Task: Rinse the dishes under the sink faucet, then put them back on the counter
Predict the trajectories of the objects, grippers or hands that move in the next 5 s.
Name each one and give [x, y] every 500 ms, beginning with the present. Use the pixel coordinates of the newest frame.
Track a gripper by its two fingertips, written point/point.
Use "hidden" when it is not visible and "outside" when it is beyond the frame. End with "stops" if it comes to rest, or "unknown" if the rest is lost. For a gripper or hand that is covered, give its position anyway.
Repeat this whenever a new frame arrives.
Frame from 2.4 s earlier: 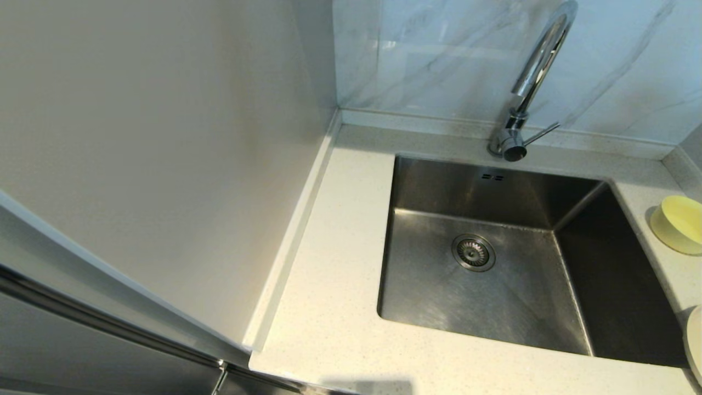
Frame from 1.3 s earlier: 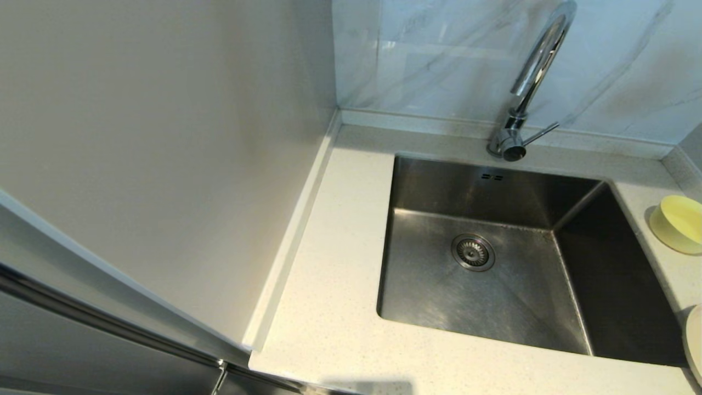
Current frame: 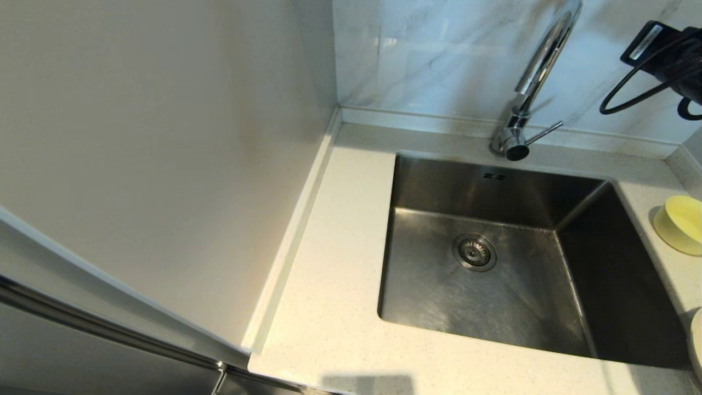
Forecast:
robot's right gripper: [643, 51]/[644, 52] [601, 89]/[602, 89] [584, 101]/[585, 101] [568, 110]/[569, 111] [561, 121]/[562, 122] [557, 137]/[559, 138] [604, 98]/[605, 98] outside outside outside [653, 203]/outside

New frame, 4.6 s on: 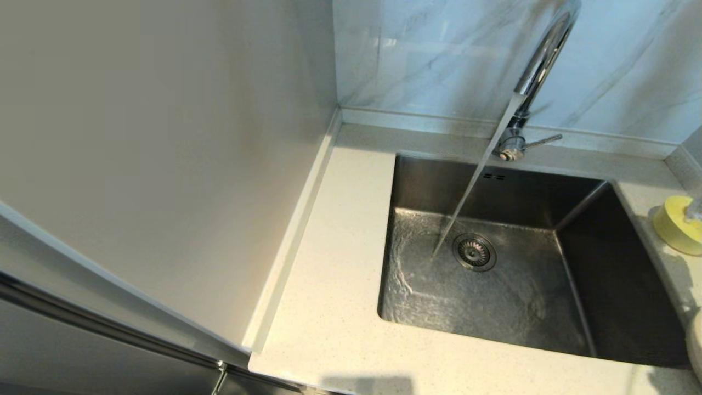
yellow bowl: [682, 225] [682, 225] [682, 225] [682, 225] [682, 225] [683, 228] [690, 235] [672, 231] [615, 222] [559, 212] [506, 196]
robot's right gripper: [692, 218]/outside [645, 203]/outside [638, 198]/[700, 216] [643, 201]/outside [640, 206]/outside [647, 214]/[698, 229] [673, 223]/[674, 223] [654, 211]/[656, 211] [610, 211]/[611, 211] [555, 194]/[556, 194] [506, 177]/[506, 177]

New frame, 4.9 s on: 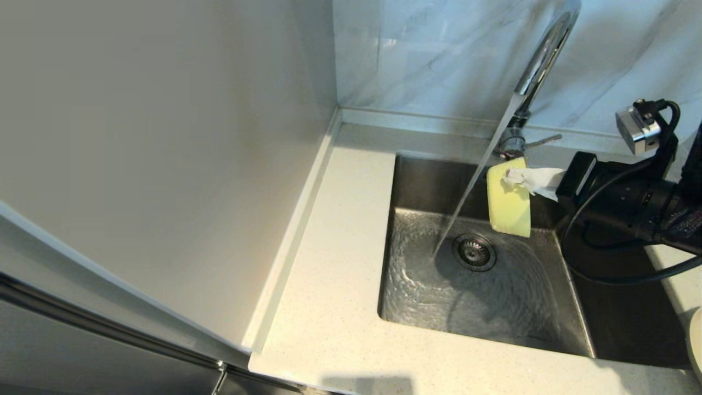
yellow bowl: [509, 198] [488, 186] [480, 184] [480, 192] [480, 199] [482, 205] [484, 210] [486, 215] [511, 219] [538, 214] [563, 207]
robot's right gripper: [509, 177]/[509, 178] [487, 165]/[487, 165] [479, 164]/[479, 165] [486, 170]/[487, 170] [479, 173]/[479, 174] [465, 203]/[466, 203] [460, 193]/[461, 193] [466, 205]/[467, 205] [507, 210]/[508, 210] [574, 167]/[574, 169] [609, 160]/[608, 161]

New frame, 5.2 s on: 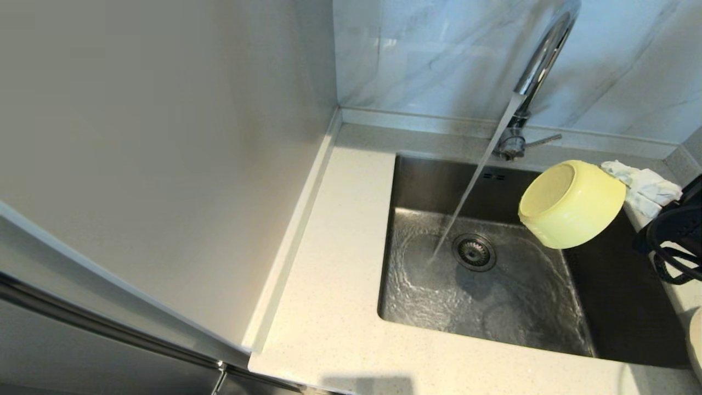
yellow bowl: [573, 204] [579, 209] [609, 161] [664, 194] [668, 201] [661, 202] [676, 200] [680, 208] [679, 214] stops
robot's right gripper: [597, 169]/[596, 170] [596, 181]/[594, 183] [633, 121]/[631, 123] [662, 155]/[663, 156] [654, 202]/[656, 202] [619, 202]/[621, 201] [640, 197]/[641, 197] [654, 202]/[656, 202] [648, 203]/[676, 204] [651, 188]/outside outside

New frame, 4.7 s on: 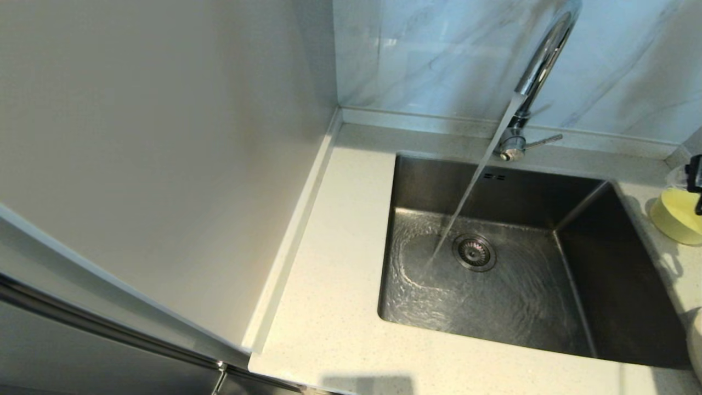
robot's right gripper: [673, 186]/outside outside outside outside outside outside outside outside outside outside outside

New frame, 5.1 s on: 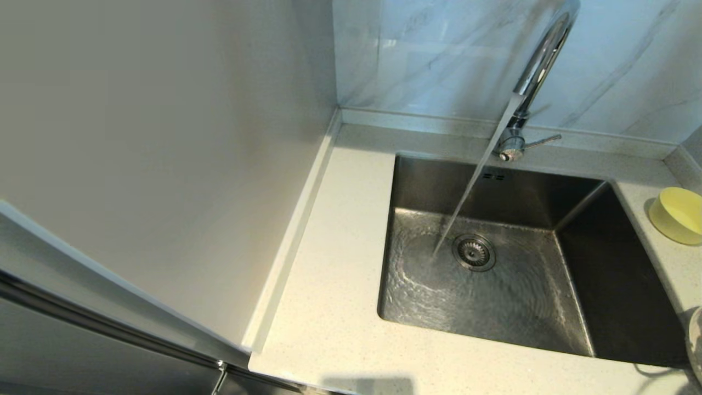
wooden chopsticks: hidden hidden [700, 255] [609, 226] [542, 219] [514, 217] [506, 215] [507, 213] [531, 215] [587, 222] [642, 228]
robot's right gripper: outside outside [685, 262]/[696, 263] [591, 222]/[601, 221] [528, 214]/[535, 213] [502, 214]/[509, 213] [497, 213]/[504, 212] [497, 210]/[504, 209] [515, 220]/[523, 219] [603, 201]/[612, 201] [632, 237]/[642, 236]

